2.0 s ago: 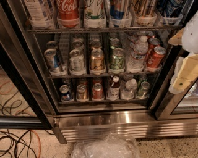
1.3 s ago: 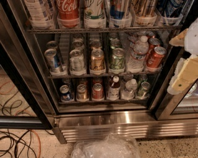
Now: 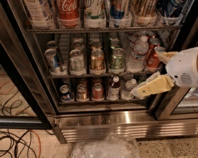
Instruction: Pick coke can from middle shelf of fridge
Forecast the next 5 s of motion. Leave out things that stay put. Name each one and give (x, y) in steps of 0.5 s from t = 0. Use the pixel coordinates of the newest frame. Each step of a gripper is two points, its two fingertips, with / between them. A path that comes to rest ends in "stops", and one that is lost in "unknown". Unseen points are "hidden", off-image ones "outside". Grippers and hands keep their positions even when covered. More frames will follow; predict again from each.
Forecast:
robot gripper: (132, 92)/(158, 55) (132, 91)/(158, 56) (126, 89)/(157, 59) (117, 86)/(154, 63) (109, 82)/(151, 66) (112, 78)/(155, 64) (114, 74)/(158, 63) (132, 73)/(178, 71) (138, 90)/(183, 94) (134, 90)/(178, 93) (131, 90)/(174, 93)

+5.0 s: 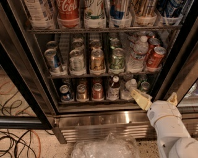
robot gripper: (131, 90)/(174, 93) (126, 88)/(171, 94) (120, 89)/(165, 100) (120, 88)/(163, 100) (119, 86)/(161, 98) (117, 82)/(159, 92) (115, 81)/(157, 90) (119, 78)/(161, 88) (124, 75)/(166, 87) (127, 75)/(169, 87) (128, 76)/(171, 87)

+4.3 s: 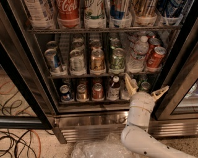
robot gripper: (127, 74)/(168, 87) (128, 75)/(170, 87) (129, 77)/(172, 87) (132, 77)/(172, 86) (137, 76)/(167, 82) (142, 75)/(162, 78) (144, 72)/(161, 75) (143, 68)/(160, 70) (144, 64)/(160, 67) (145, 62)/(162, 65) (146, 58)/(164, 61)

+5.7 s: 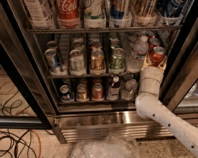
red coke can: (156, 58) (156, 57) (155, 57) (156, 57) (157, 56) (158, 54) (159, 52) (160, 52) (161, 53) (162, 55) (162, 59)
robot gripper: (148, 53)/(166, 56) (147, 53)/(166, 56) (147, 53)/(165, 56) (147, 53)/(166, 56) (148, 52)/(167, 55) (149, 50)/(168, 53) (150, 48)/(170, 51) (151, 48)/(171, 51) (151, 49)/(172, 52) (152, 50)/(173, 54) (152, 55)/(173, 58)

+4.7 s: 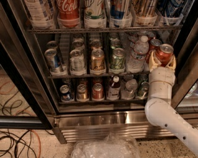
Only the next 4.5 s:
red coke can: (162, 56) (161, 61) (160, 67) (158, 73) (166, 77) (172, 75) (172, 74) (166, 75) (153, 80) (144, 82)
red coke can: (153, 50) (153, 51) (154, 52) (154, 53) (154, 54) (155, 55) (155, 56) (155, 57) stops
robot gripper: (153, 52)/(174, 55) (151, 57)/(173, 60) (149, 63)/(171, 65) (147, 71)/(169, 71) (155, 72)/(179, 75) (160, 71)/(187, 74) (160, 70)/(188, 73) (154, 72)/(182, 74) (141, 79)/(167, 76) (132, 84)/(157, 77)

